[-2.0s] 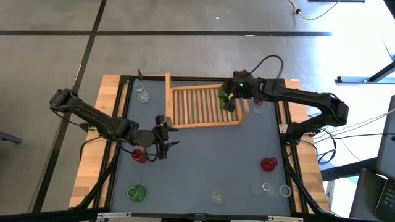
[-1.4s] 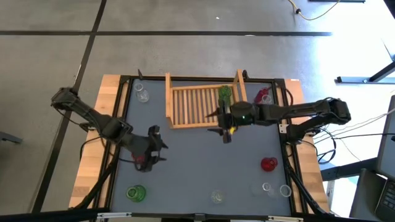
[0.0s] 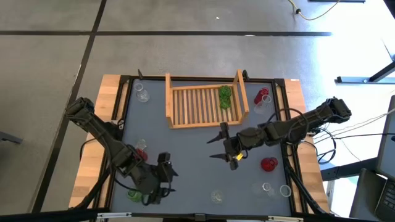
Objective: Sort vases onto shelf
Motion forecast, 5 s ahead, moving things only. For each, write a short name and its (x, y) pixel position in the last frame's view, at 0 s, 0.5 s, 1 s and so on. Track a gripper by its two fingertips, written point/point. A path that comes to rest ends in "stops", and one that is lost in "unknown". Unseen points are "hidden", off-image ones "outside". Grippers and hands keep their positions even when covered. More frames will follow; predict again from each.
green glass vase: (136, 194) (136, 194) (136, 194) (136, 194) (136, 194) (137, 194) (139, 193) (150, 187) (176, 169) (188, 155) (190, 153)
robot's left gripper: (178, 176)/(175, 190) (175, 178)/(172, 194) (138, 174)/(141, 188) (132, 183)/(134, 197) (133, 184)/(135, 199) (133, 185)/(136, 199) (133, 186)/(136, 196) (145, 181)/(147, 191) (173, 162)/(174, 173) (186, 144)/(188, 154) (187, 146)/(188, 156)
robot's right gripper: (210, 155)/(207, 143) (210, 154)/(207, 142) (210, 154)/(208, 142) (210, 153)/(208, 141) (210, 152)/(208, 140) (210, 152)/(208, 140) (210, 152)/(208, 140) (210, 152)/(209, 141) (219, 152)/(218, 141) (217, 151)/(217, 140) (217, 149)/(216, 138)

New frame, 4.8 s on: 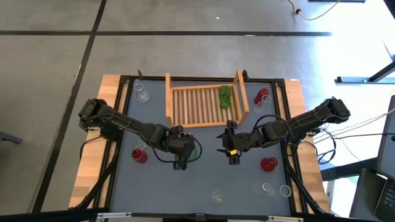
robot's left gripper: (187, 145)/(188, 155) (190, 147)/(190, 157) (193, 145)/(194, 156) (191, 148)/(192, 159) (188, 145)/(188, 157) (170, 144)/(173, 155) (164, 148)/(166, 159) stops
robot's right gripper: (217, 149)/(216, 138) (217, 149)/(216, 138) (216, 149)/(216, 138) (216, 149)/(216, 138) (215, 149)/(215, 138) (206, 156)/(205, 144) (200, 158)/(199, 140) (188, 154)/(189, 138) (188, 159)/(189, 145) (188, 160)/(188, 147) (191, 156)/(191, 148)

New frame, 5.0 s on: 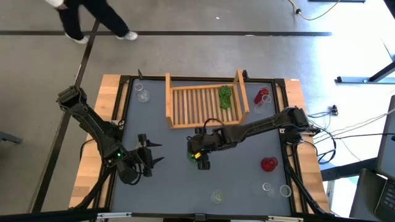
green glass vase: (194, 155) (207, 136) (217, 122) (226, 111) stops
robot's left gripper: (162, 146)/(164, 157) (162, 146)/(164, 157) (162, 146)/(164, 157) (163, 146)/(165, 157) (164, 143)/(166, 154) (164, 143)/(166, 154) (164, 143)/(166, 154) (164, 143)/(166, 154) (164, 143)/(166, 154) (166, 138)/(169, 148) (166, 128)/(170, 139)
robot's right gripper: (191, 156)/(191, 148) (204, 139)/(205, 131) (217, 119)/(219, 111) (223, 110)/(226, 104) (225, 108)/(229, 102) (227, 105)/(230, 99) (225, 108)/(229, 102) (224, 110)/(229, 102) (225, 110)/(231, 100) (228, 105)/(234, 95) (243, 104)/(251, 94)

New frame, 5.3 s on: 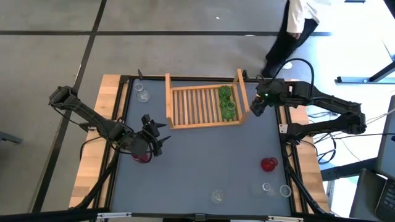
clear glass vase: hidden hidden hidden (262, 105) (261, 105) (261, 108) (258, 120) (253, 131) (239, 136) (226, 132) (213, 113)
robot's right gripper: (253, 102)/(263, 93) (262, 95)/(274, 89) (261, 96)/(273, 91) (259, 101)/(271, 97) (261, 100)/(268, 98) (262, 103)/(268, 101) (262, 112)/(267, 109) (255, 127)/(259, 122) (243, 137)/(245, 131) (229, 127)/(232, 121) (216, 109)/(220, 103)

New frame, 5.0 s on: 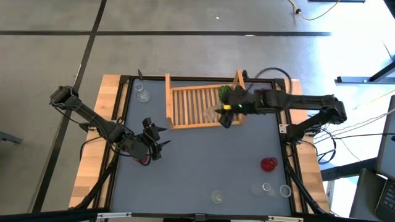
clear glass vase: (213, 113) (213, 94) (214, 88) stops
robot's right gripper: (216, 109)/(220, 103) (213, 92)/(217, 87) (214, 87)/(219, 82) (212, 87)/(216, 82) (211, 87)/(217, 80) (212, 87)/(219, 79) (217, 103)/(222, 93) (234, 127)/(238, 116) (255, 148)/(260, 138) (273, 172)/(281, 163) (282, 191)/(291, 183)

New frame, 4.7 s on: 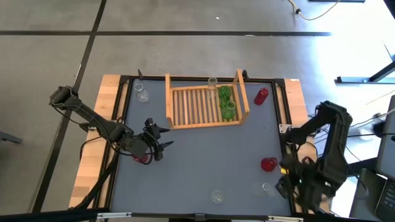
tall clear glass vase: (271, 190) (271, 190) (271, 190) (271, 190) (271, 190) (271, 190) (271, 190) (271, 190) (271, 190) (269, 188) (264, 184)
robot's right gripper: (280, 182)/(289, 174) (283, 193)/(292, 185) (282, 193)/(291, 185) (281, 192)/(290, 184) (281, 192)/(290, 184) (278, 198)/(287, 190) (279, 197)/(287, 189) (282, 193)/(284, 191) (287, 192)/(287, 191) (285, 187)/(285, 187) (277, 183)/(277, 183)

